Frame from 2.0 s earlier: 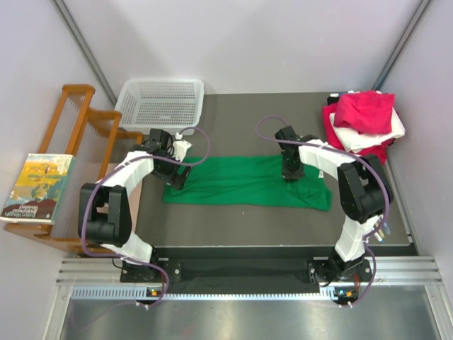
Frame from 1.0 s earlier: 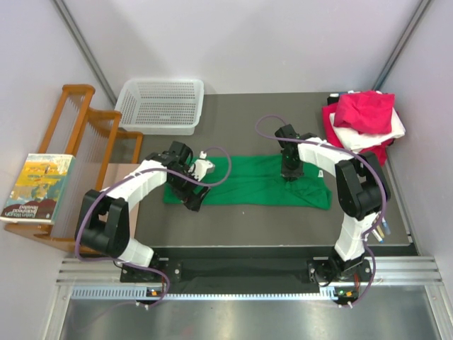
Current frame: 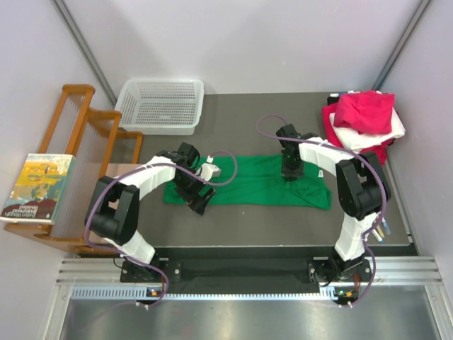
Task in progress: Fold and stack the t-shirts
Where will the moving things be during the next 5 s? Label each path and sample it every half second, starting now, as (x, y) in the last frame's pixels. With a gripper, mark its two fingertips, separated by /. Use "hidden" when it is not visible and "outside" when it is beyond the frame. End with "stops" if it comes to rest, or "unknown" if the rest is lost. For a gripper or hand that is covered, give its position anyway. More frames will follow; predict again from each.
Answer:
robot's left gripper: (190, 201)/(203, 214) (185, 197)/(199, 210) (184, 188)/(198, 202) (174, 183)/(190, 196) (172, 183)/(188, 195) (159, 171)/(178, 178) (185, 176)/(201, 190) (183, 187)/(198, 200) stops
robot's right gripper: (289, 180)/(290, 180) (289, 180)/(289, 180) (289, 180)/(289, 180) (289, 180)/(289, 180) (288, 180)/(289, 180) (288, 180)/(289, 181) (278, 178)/(294, 180) (282, 171)/(305, 173) (290, 188)/(313, 193) (290, 189)/(312, 193) (295, 168)/(316, 174)

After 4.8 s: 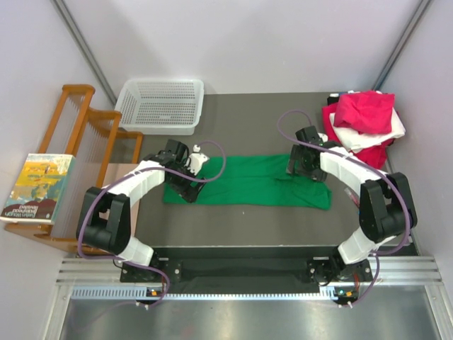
robot's left gripper: (179, 187)/(195, 200) (179, 187)/(195, 201) (179, 187)/(194, 200) (178, 187)/(194, 200) (178, 186)/(193, 200) (178, 186)/(193, 200) (178, 186)/(193, 200) (166, 176)/(185, 186) (184, 168)/(201, 178) (185, 169)/(201, 179) (180, 167)/(196, 178)
robot's right gripper: (293, 174)/(314, 180) (301, 166)/(321, 172) (301, 154)/(322, 162) (299, 176)/(319, 183) (298, 182)/(318, 189) (292, 176)/(312, 182) (287, 169)/(307, 175) (294, 153)/(315, 160) (288, 168)/(310, 175) (289, 175)/(311, 183) (291, 185)/(312, 192)

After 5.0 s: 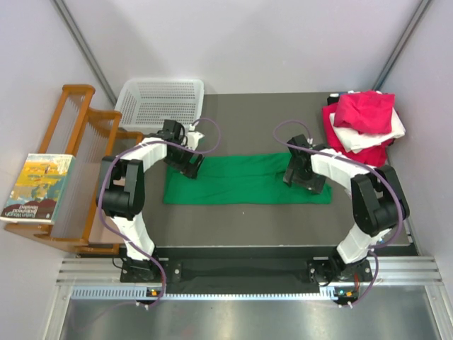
green t-shirt: (248, 179) (248, 179) (247, 177) (243, 173) (239, 169) (235, 165) (236, 165) (236, 165) (236, 165) (241, 165) (246, 164)
robot's left gripper: (179, 167)/(195, 177) (177, 165)/(193, 176) (175, 166)/(192, 177) (164, 184)/(182, 194) (169, 196)/(185, 206) (176, 195)/(191, 205) (180, 167)/(196, 179) (183, 168)/(198, 180) (182, 173)/(197, 186) (185, 178)/(199, 192) (189, 182)/(202, 196)
robot's right gripper: (292, 185)/(313, 192) (291, 186)/(312, 193) (290, 181)/(311, 186) (285, 169)/(306, 175) (281, 148)/(300, 153) (275, 128)/(293, 135) (264, 137)/(283, 145) (238, 151)/(256, 157) (246, 157)/(264, 165) (264, 152)/(281, 163) (274, 148)/(290, 161)

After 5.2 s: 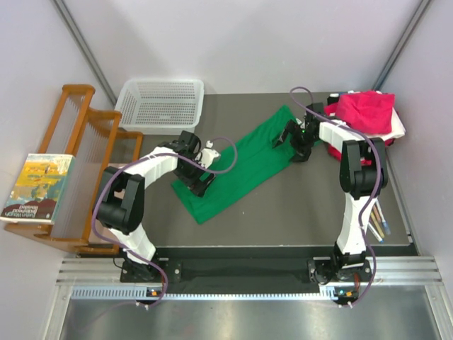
robot's left gripper: (189, 182)/(202, 196) (186, 185)/(200, 199) (188, 189)/(200, 205) (190, 199)/(201, 215) (191, 203)/(202, 220) (198, 199)/(209, 215) (153, 160)/(175, 164) (136, 164)/(158, 162) (136, 167)/(157, 163) (129, 168)/(149, 162) (130, 169)/(151, 162)
robot's right gripper: (274, 148)/(289, 161) (274, 146)/(290, 158) (282, 127)/(298, 140) (292, 130)/(308, 143) (288, 125)/(303, 137) (281, 124)/(298, 134) (245, 148)/(267, 148) (209, 208)/(227, 192) (202, 206)/(218, 188) (189, 220)/(203, 200) (189, 217)/(202, 202)

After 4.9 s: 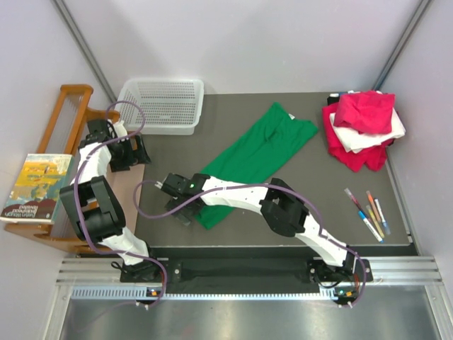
green t-shirt: (247, 165) (247, 164) (248, 164) (255, 172) (253, 179) stops
robot's left gripper: (130, 168)/(150, 162) (130, 168)/(150, 162) (130, 169)/(150, 163) (131, 168)/(151, 162) (132, 167)/(152, 162) (133, 164)/(153, 160) (136, 164)/(156, 160) (158, 186)/(176, 190) (167, 203)/(183, 212) (174, 198)/(188, 209) (186, 204)/(197, 215)
robot's right gripper: (189, 220)/(202, 202) (190, 213)/(201, 201) (200, 202)/(202, 201) (214, 220)/(216, 218) (217, 229)/(219, 226) (214, 232)/(230, 217) (220, 249)/(233, 229) (231, 253)/(246, 233) (244, 260)/(259, 245) (238, 247)/(255, 234) (231, 253)/(244, 240)

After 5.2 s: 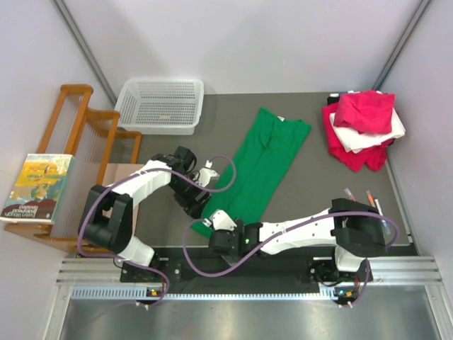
green t-shirt: (253, 179) (253, 179) (253, 179) (253, 179) (253, 179) (253, 179) (253, 179) (252, 179) (250, 180) (251, 179) (258, 169)
robot's left gripper: (190, 207)/(199, 219) (188, 214)/(196, 226) (191, 219)/(198, 231) (191, 219)/(197, 231) (191, 220)/(196, 227) (194, 223)/(194, 223) (194, 221)/(194, 221) (195, 208)/(195, 208) (191, 210)/(191, 210) (194, 205)/(194, 205) (220, 172)/(220, 172)
robot's right gripper: (231, 253)/(244, 240) (231, 253)/(243, 241) (233, 254)/(243, 242) (235, 252)/(243, 242) (238, 248)/(240, 245) (239, 246)/(239, 246) (240, 245)/(240, 245) (240, 248)/(240, 248) (239, 249)/(239, 249) (241, 242)/(241, 242) (256, 208)/(256, 208)

